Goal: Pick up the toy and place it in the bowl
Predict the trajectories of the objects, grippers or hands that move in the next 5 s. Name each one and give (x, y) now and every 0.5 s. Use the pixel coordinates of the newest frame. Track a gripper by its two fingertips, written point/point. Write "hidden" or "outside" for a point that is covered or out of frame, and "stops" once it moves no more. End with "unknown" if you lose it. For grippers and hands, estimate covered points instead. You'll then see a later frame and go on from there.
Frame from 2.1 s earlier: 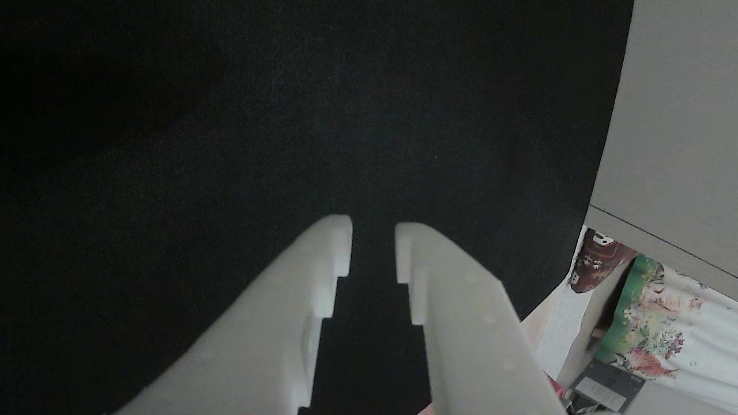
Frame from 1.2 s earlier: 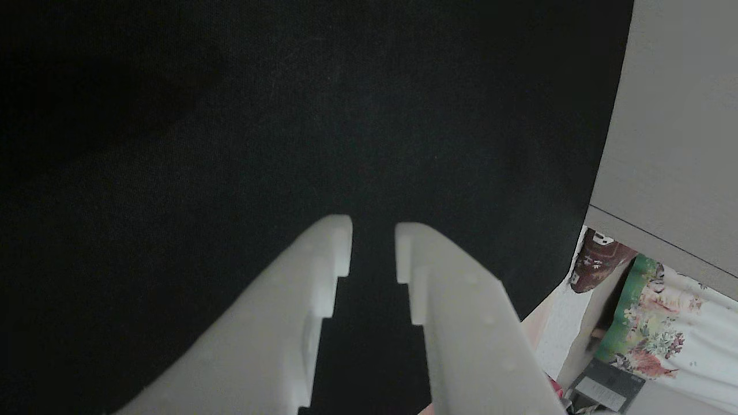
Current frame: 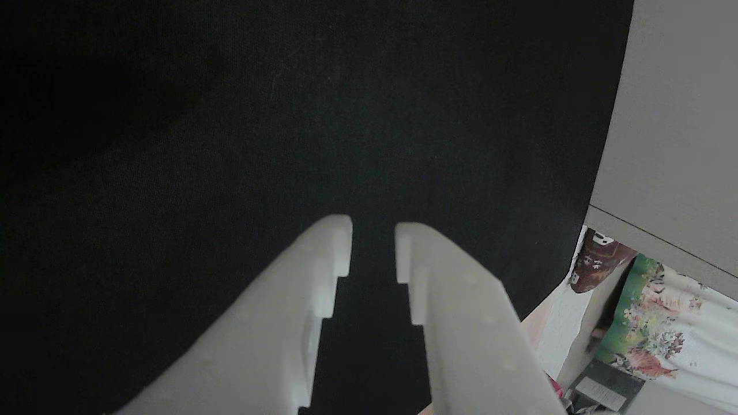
pink toy meat block: hidden hidden hidden hidden hidden (368, 38) (356, 85) (350, 116) (354, 116) (357, 117) (360, 134)

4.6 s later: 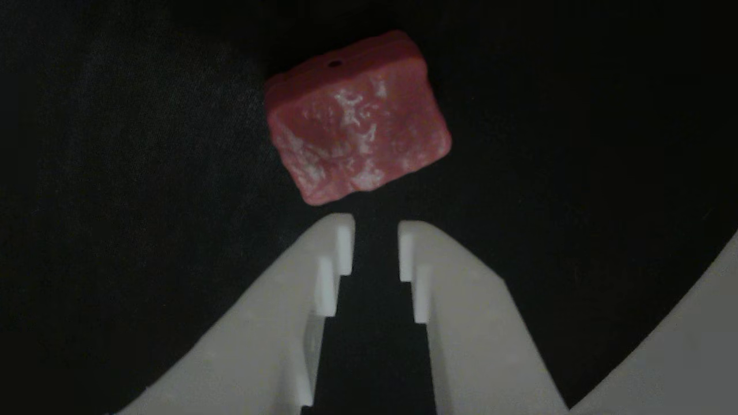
pink toy meat block: (357, 118) (360, 139) (417, 158) (488, 178) (519, 223) (495, 240) (454, 248) (446, 248) (444, 247) (443, 247) (440, 217)
white robot gripper: (344, 217)/(408, 224) (345, 217)/(408, 224) (345, 217)/(527, 233) (345, 217)/(676, 246) (345, 217)/(676, 246) (342, 216)/(627, 240) (340, 216)/(567, 233) (339, 216)/(554, 232) (338, 216)/(552, 233) (338, 216)/(551, 234) (339, 217)/(573, 234)

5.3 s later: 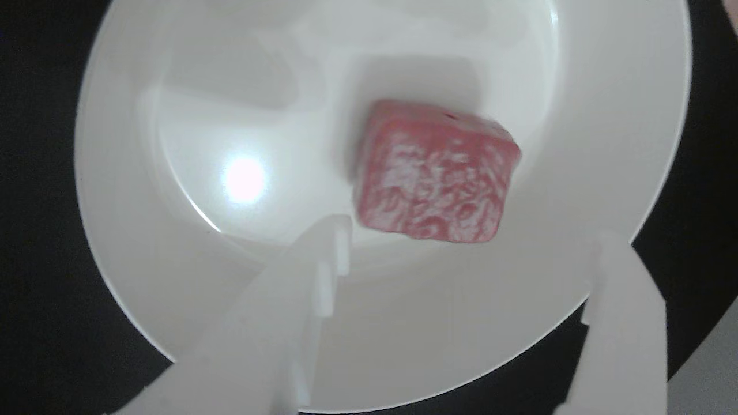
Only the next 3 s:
pink toy meat block: (436, 172) (251, 97) hidden hidden hidden hidden hidden
white robot gripper: (341, 218)/(607, 234) (341, 218)/(420, 225) (341, 220)/(407, 228) stops

